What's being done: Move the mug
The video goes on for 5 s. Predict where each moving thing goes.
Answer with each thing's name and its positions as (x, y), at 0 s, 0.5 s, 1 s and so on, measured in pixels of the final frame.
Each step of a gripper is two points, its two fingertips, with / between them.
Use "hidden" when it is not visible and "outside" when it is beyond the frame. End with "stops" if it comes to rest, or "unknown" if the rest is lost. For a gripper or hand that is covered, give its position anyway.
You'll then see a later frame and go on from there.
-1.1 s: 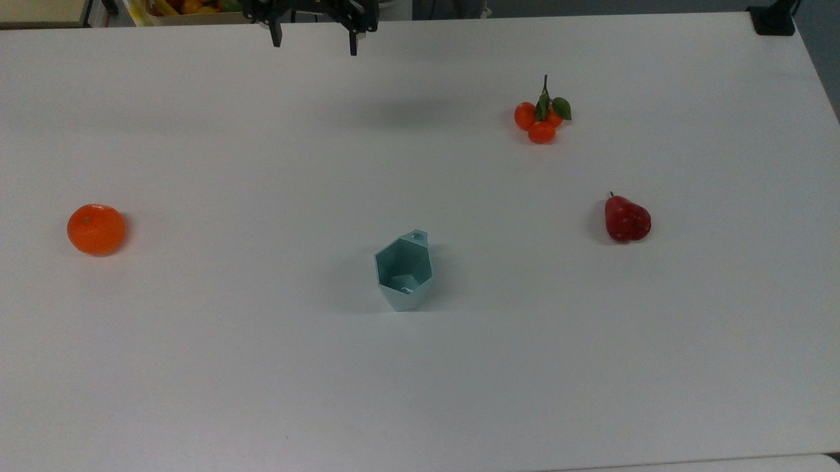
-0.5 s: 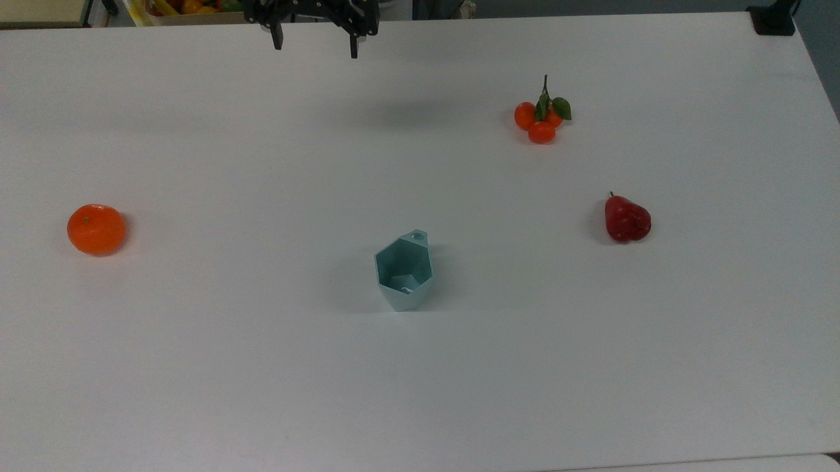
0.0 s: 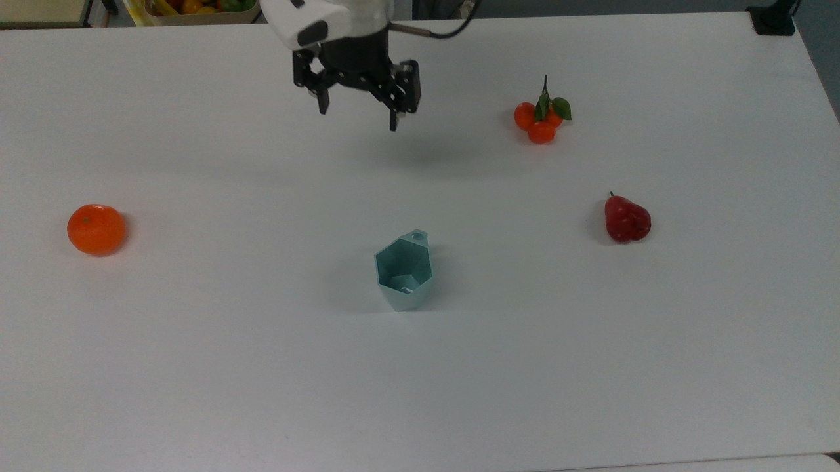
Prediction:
teal hexagonal mug: (404, 271) (404, 271) (404, 271) (404, 271) (400, 272) (383, 265) (349, 187) (339, 131) (340, 131) (340, 140) (340, 140)
gripper: (326, 108)/(390, 123) (372, 180)/(429, 200) (390, 224)/(444, 242) (398, 237)/(439, 250) (410, 244)/(424, 249) (392, 241)/(407, 246) (353, 155)/(368, 161) (343, 98)/(357, 103) (346, 114)/(360, 118) (338, 105)/(366, 115) (316, 68)/(375, 85)

